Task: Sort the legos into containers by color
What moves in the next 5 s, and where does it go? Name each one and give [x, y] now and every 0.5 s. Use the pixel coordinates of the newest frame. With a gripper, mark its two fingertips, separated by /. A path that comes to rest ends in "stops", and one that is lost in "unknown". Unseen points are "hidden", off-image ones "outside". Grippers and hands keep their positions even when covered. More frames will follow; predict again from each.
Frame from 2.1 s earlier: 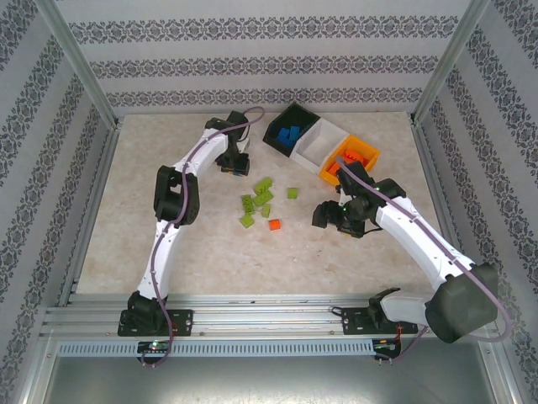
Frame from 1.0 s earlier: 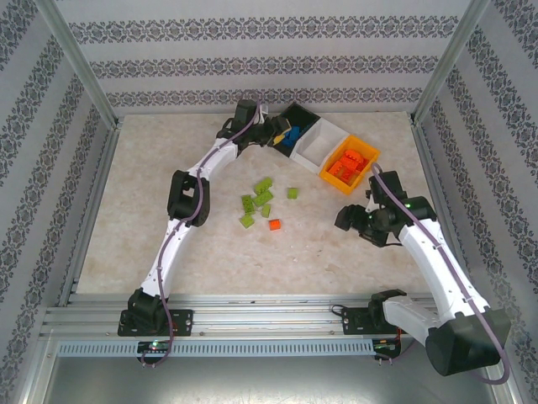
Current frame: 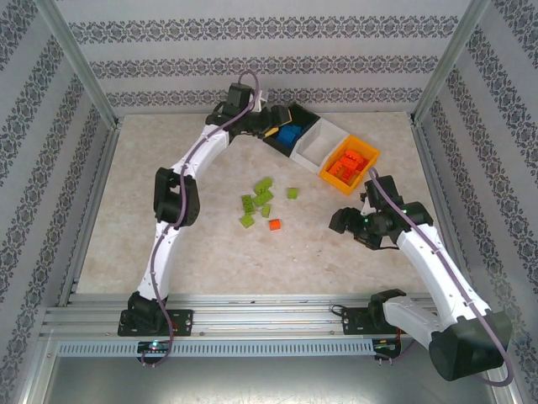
square green lego brick: [293, 193] [293, 193] [293, 193] [293, 193] [293, 193] [299, 177] [312, 151] hidden hidden [318, 151] [318, 151]
robot's left gripper: [276, 128]/[289, 119] [234, 158]/[251, 151] [207, 182]/[231, 176] [197, 189]/[223, 184] [194, 190]/[219, 185] [195, 190]/[220, 184] [195, 194]/[220, 186] [192, 194]/[217, 185] [192, 198]/[216, 187] [195, 197]/[217, 184] [189, 199]/[211, 186]
robot's right gripper: [334, 227]/[355, 238] [318, 211]/[339, 221] [289, 186]/[310, 190] [280, 191]/[300, 193] [284, 195]/[298, 195] [294, 189]/[302, 190] [314, 137]/[323, 139] [315, 135]/[328, 139] [274, 204]/[298, 202] [267, 234]/[288, 228] [270, 227]/[282, 224]

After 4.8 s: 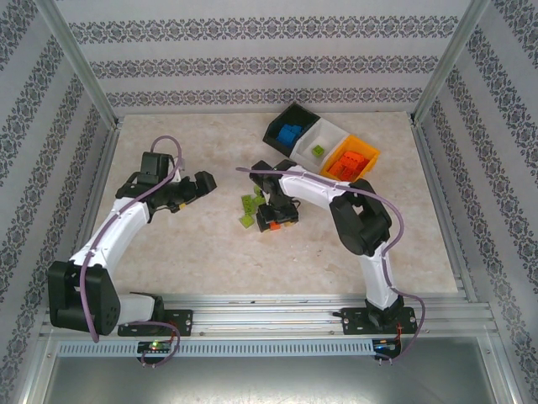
orange-red lego brick: [275, 225] [281, 224] [309, 198] [336, 171] [353, 157] stops
long green lego brick: [263, 185] [263, 185] [263, 185] [263, 185] [263, 185] [263, 185] [263, 185] [266, 179] [263, 173] stops
robot's left gripper: [190, 198]/[213, 186] [187, 201]/[210, 188] [192, 202]/[213, 187] [197, 203]/[219, 190] [199, 202]/[222, 190] [197, 202]/[219, 191] [192, 206]/[216, 195] stops
robot's right gripper: [268, 229]/[286, 225] [276, 225]/[285, 223] [328, 176]/[338, 178] [347, 152]/[361, 157] [307, 156]/[327, 161] [258, 187]/[281, 189] [252, 187]/[274, 190] [258, 183]/[269, 184] [259, 176]/[285, 179] [253, 180]/[278, 175] [254, 177]/[271, 172]

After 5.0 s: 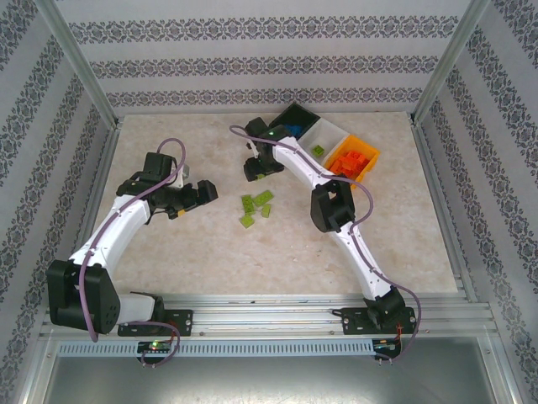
long green lego brick: [263, 172] [293, 154] [324, 136] [325, 143] [327, 147] stops
small green lego brick: [266, 210] [266, 210] [266, 210] [266, 210] [266, 210] [266, 210] [265, 211] [265, 211] [269, 211] [283, 205] [296, 185]
robot's left gripper: [190, 207]/[214, 197] [191, 207]/[215, 195] [211, 208]/[236, 200] [226, 206]/[251, 202] [229, 204]/[254, 200] [226, 206]/[251, 202] [205, 211]/[227, 201] [202, 212]/[224, 203] stops
robot's right gripper: [254, 177]/[271, 172] [263, 173]/[278, 169] [315, 138]/[331, 139] [318, 137]/[337, 141] [317, 135]/[339, 139] [288, 165]/[312, 166] [256, 217]/[279, 213] [257, 216]/[277, 215] [263, 210]/[275, 210] [279, 207]/[285, 208] [304, 154]/[310, 156]

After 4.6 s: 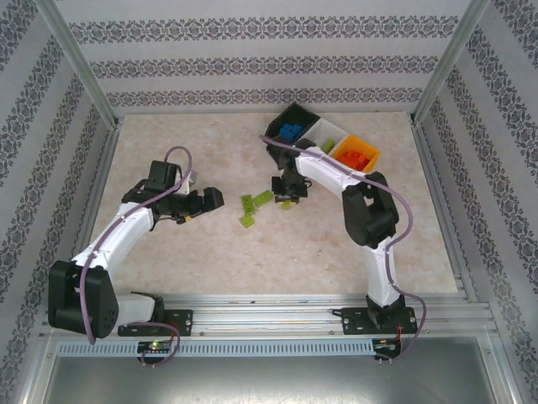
small green lego brick: [286, 204] [298, 180] [310, 156] [318, 142] stops
long green lego brick: [262, 198] [262, 198] [262, 198] [262, 198] [262, 198] [262, 198] [262, 198] [262, 198] [280, 182] [302, 162] [324, 141]
robot's left gripper: [199, 212]/[222, 203] [200, 213]/[223, 203] [201, 207]/[224, 197] [201, 206]/[224, 195] [203, 212]/[224, 199] [201, 210]/[222, 198] [195, 215]/[217, 203] [189, 220]/[212, 208] [187, 222]/[211, 211] [192, 221]/[214, 209] [196, 217]/[217, 204]
robot's right gripper: [283, 202]/[288, 203] [309, 143]/[314, 144] [320, 136]/[326, 139] [318, 133]/[332, 139] [271, 163]/[294, 166] [262, 191]/[280, 203] [257, 190]/[271, 205] [259, 192]/[270, 205] [266, 198]/[272, 205] [296, 171]/[302, 178] [326, 135]/[332, 141]

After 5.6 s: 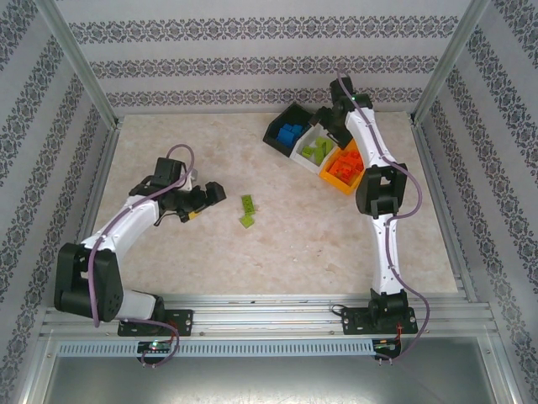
long green lego brick: [248, 204] [248, 204] [248, 204] [248, 204] [248, 204] [250, 205] [269, 192] [300, 171] [317, 149] [321, 137] [322, 141]
robot's left gripper: [202, 211]/[224, 198] [219, 207]/[242, 197] [226, 205]/[249, 196] [205, 209]/[228, 198] [191, 215]/[213, 201] [189, 215]/[211, 202] [189, 216]/[211, 202] [193, 217]/[214, 203] [198, 219]/[218, 204] stops
robot's right gripper: [318, 126]/[337, 143] [319, 120]/[341, 137] [290, 179]/[313, 191] [249, 206]/[273, 210] [240, 203]/[258, 202] [242, 205]/[256, 202] [254, 207]/[261, 205] [297, 187]/[304, 187] [317, 130]/[323, 134] [319, 132]/[325, 137] [320, 127]/[330, 137]

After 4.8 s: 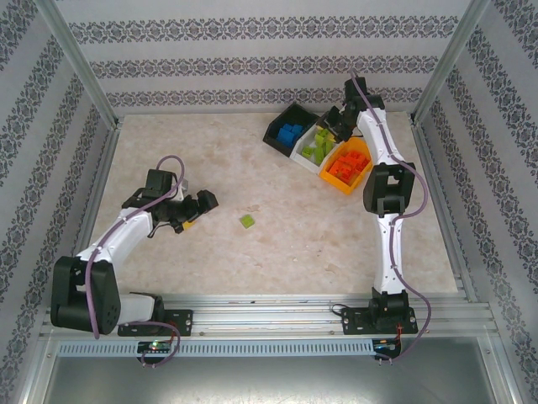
robot's left gripper: [195, 220]/[216, 206] [196, 219]/[217, 204] [199, 218]/[219, 203] [202, 217]/[222, 202] [203, 215]/[223, 201] [195, 217]/[216, 203] [183, 223]/[206, 209] [181, 225]/[205, 210] stops
robot's right gripper: [320, 128]/[329, 137] [321, 130]/[331, 140] [319, 129]/[331, 139] [312, 157]/[327, 166] [286, 182]/[304, 188] [259, 206]/[279, 205] [243, 220]/[261, 212] [241, 222]/[258, 212] [242, 223]/[257, 214] [248, 222]/[259, 215] [250, 220]/[258, 215]

